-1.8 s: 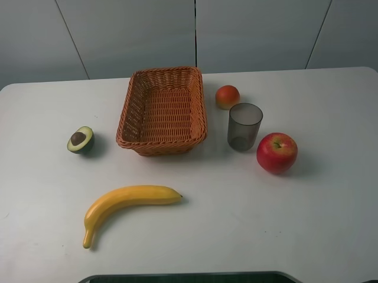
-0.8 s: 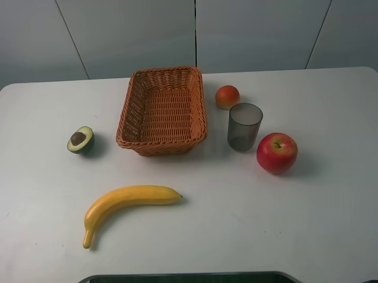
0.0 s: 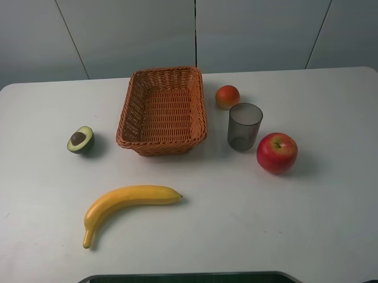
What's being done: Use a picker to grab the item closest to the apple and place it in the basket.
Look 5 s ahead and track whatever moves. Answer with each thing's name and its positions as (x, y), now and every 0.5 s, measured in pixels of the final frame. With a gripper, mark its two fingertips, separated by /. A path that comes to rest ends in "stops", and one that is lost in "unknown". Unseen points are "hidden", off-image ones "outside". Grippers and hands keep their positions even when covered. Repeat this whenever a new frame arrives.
translucent gray cup: (244, 126) (244, 126) (244, 126) (244, 126) (244, 126) (244, 126) (244, 126) (244, 126) (244, 126) (245, 123) (250, 111)
black robot gripper: outside (305, 125)/(352, 125) (253, 130)/(282, 124) (231, 143)/(252, 135) (231, 144)/(250, 136) (229, 150)/(245, 142) (228, 155)/(243, 146) (228, 149)/(244, 142) (227, 146)/(245, 139) (228, 143)/(246, 137) (232, 130)/(251, 125)

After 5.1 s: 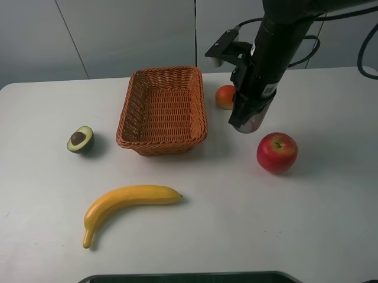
translucent gray cup: (252, 108) (258, 79) (234, 54) (183, 54) (156, 64) (159, 73) (162, 81) (166, 85) (166, 89) (164, 94) (162, 99)
black robot gripper: (233, 126)/(253, 121) (232, 92)/(256, 91) (198, 57)/(223, 62) (144, 63)/(171, 65) (120, 82)/(148, 76) (125, 93)/(151, 86) (131, 101)/(156, 95) (136, 108)/(160, 100) (137, 103)/(160, 97) (138, 92)/(157, 91) (138, 82)/(154, 85)

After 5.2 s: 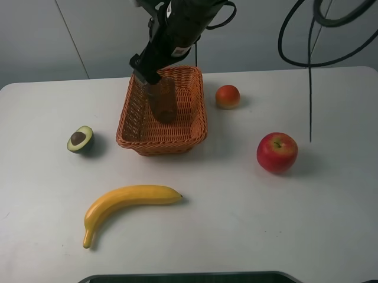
black robot gripper: (138, 78)/(153, 83) (204, 76)/(237, 71) (277, 75)/(327, 69) outside outside outside outside outside outside outside outside

